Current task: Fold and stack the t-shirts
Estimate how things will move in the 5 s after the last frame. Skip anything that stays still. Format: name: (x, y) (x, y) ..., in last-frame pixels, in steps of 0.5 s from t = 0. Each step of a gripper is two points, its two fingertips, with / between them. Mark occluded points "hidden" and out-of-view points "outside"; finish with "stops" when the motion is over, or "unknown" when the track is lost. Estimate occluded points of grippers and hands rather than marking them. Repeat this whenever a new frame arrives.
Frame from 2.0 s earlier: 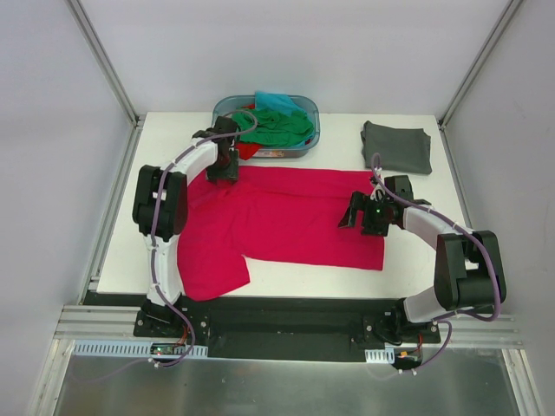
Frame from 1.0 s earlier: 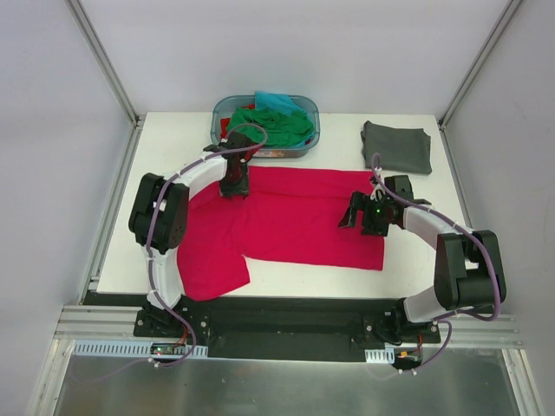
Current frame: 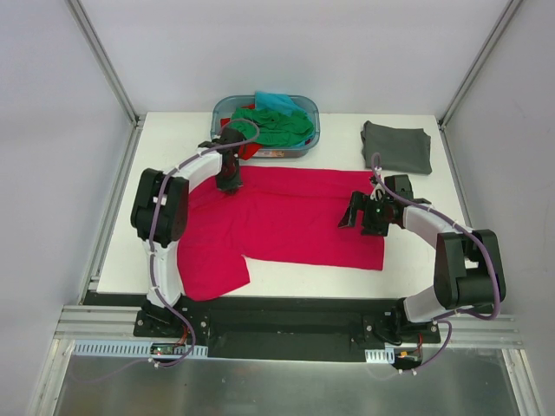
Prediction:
robot's left gripper: (233, 193)/(234, 193) (235, 202)/(236, 202) (243, 218)/(244, 218) (242, 222)/(243, 222) (239, 223)/(248, 220) (195, 228)/(213, 218) (199, 223)/(206, 219) (202, 222)/(203, 221) (196, 231)/(198, 230) (186, 219)/(212, 203) (204, 216)/(228, 201)

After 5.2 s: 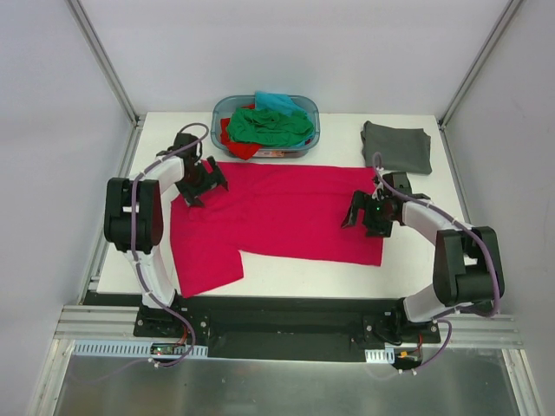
crimson t-shirt: (266, 220) (268, 216) (268, 215) (268, 215) (268, 215) (269, 215) (271, 214) (272, 213) (273, 211) (275, 207) (277, 200)
robot's left gripper: (204, 204)/(226, 189) (201, 204)/(224, 188) (198, 269)/(222, 250) (181, 286)/(196, 264) (182, 285)/(190, 273) (190, 272)/(190, 271) (195, 259)/(195, 258) (195, 252)/(195, 251) (195, 248)/(195, 248) (200, 220)/(200, 220) (200, 191)/(200, 190)
robot's right gripper: (343, 226)/(366, 234) (352, 224)/(377, 230) (364, 249)/(390, 256) (364, 250)/(390, 257) (364, 249)/(390, 257) (363, 251)/(388, 258) (368, 259)/(386, 268) (370, 255)/(378, 259) (372, 258)/(372, 258) (368, 233)/(368, 233) (372, 213)/(372, 213)

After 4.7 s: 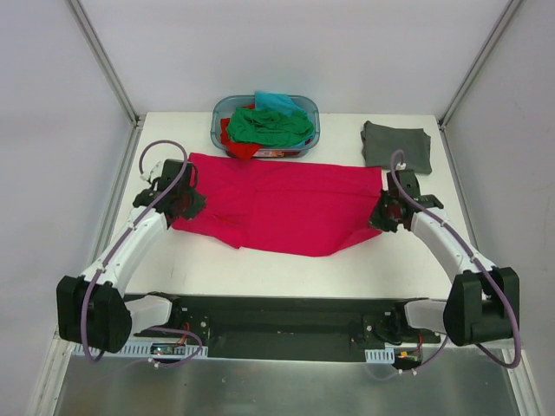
crimson t-shirt: (277, 205) (277, 197) (277, 192) (277, 192) (277, 192) (277, 192) (267, 202) (250, 212) (245, 215) stops
robot's left gripper: (202, 205)/(202, 205) (197, 183)/(197, 182) (194, 166)/(194, 165) (194, 160)/(195, 159) (186, 153)/(206, 134) (207, 193)/(228, 175) (201, 195)/(219, 175) (176, 177)/(190, 155) (193, 156)/(216, 138) (278, 263)/(301, 279) (290, 290)/(302, 302)
robot's right gripper: (369, 225)/(369, 225) (376, 206)/(376, 206) (380, 198)/(380, 198) (380, 198)/(380, 198) (374, 187)/(395, 196) (338, 185)/(361, 189) (318, 201)/(341, 201) (276, 249)/(299, 245) (302, 231)/(328, 231) (332, 246)/(356, 255) (326, 252)/(349, 263)

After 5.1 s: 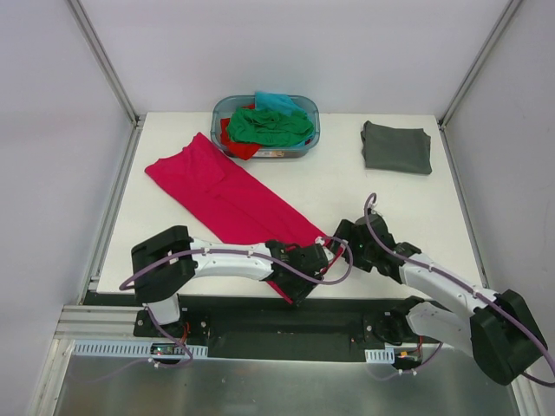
crimson t-shirt: (245, 215) (245, 215) (246, 218) (257, 226) (246, 221) (238, 215) (235, 213) stops
robot's left gripper: (291, 291)/(300, 301) (296, 288)/(296, 288) (305, 292)/(306, 293) (335, 290)/(335, 291) (296, 264)/(297, 264) (250, 238)/(251, 238) (228, 227)/(229, 227) (215, 229)/(229, 227) (220, 226)/(251, 224) (261, 259)/(274, 265) (269, 263)/(270, 264)
robot's right gripper: (323, 249)/(347, 260) (321, 245)/(337, 254) (333, 252)/(333, 252) (359, 247)/(359, 247) (328, 230)/(328, 230) (286, 199)/(286, 199) (270, 188)/(270, 188) (258, 189)/(271, 190) (287, 195)/(315, 198) (304, 219)/(328, 227) (294, 215)/(317, 225)

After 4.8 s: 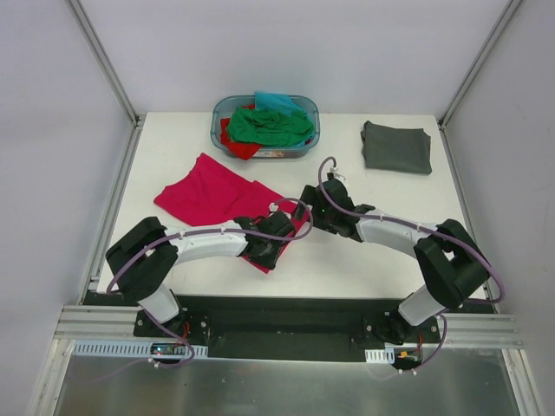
crimson t-shirt: (234, 213) (233, 214) (251, 223) (284, 235) (291, 240) (276, 236) (263, 230) (259, 229) (259, 229) (261, 232) (266, 242)
robot's left gripper: (265, 263)/(271, 266) (269, 264)/(270, 264) (284, 271)/(284, 272) (344, 268)/(345, 269) (319, 262)/(320, 262) (260, 241)/(261, 241) (232, 231)/(233, 231) (200, 231)/(230, 222) (224, 231)/(252, 222) (226, 232)/(254, 225) (241, 225)/(267, 222)
robot's right gripper: (293, 214)/(317, 223) (295, 211)/(308, 218) (315, 219)/(315, 219) (367, 209)/(367, 209) (344, 197)/(344, 197) (300, 186)/(300, 186) (276, 181)/(276, 181) (247, 180)/(271, 180) (262, 202)/(286, 201) (275, 223)/(298, 226) (283, 254)/(309, 255)

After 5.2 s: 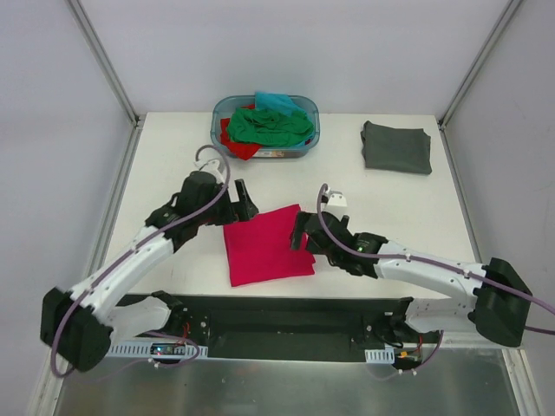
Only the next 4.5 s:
crimson t-shirt: (268, 246) (268, 246) (265, 246) (284, 230) (311, 206) (337, 168) (362, 140) (372, 122) (379, 118) (387, 117)
robot's left gripper: (229, 213)/(257, 209) (206, 234)/(233, 225) (203, 239)/(231, 229) (201, 240)/(229, 230) (197, 239)/(225, 228) (193, 239)/(221, 227) stops
robot's right gripper: (292, 236)/(321, 237) (288, 236)/(315, 232) (286, 240)/(302, 238) (292, 235)/(293, 235) (333, 194)/(334, 194) (358, 154)/(358, 154) (377, 122)/(378, 122) (378, 107)/(378, 107) (384, 99)/(384, 99) (395, 102)/(395, 102)

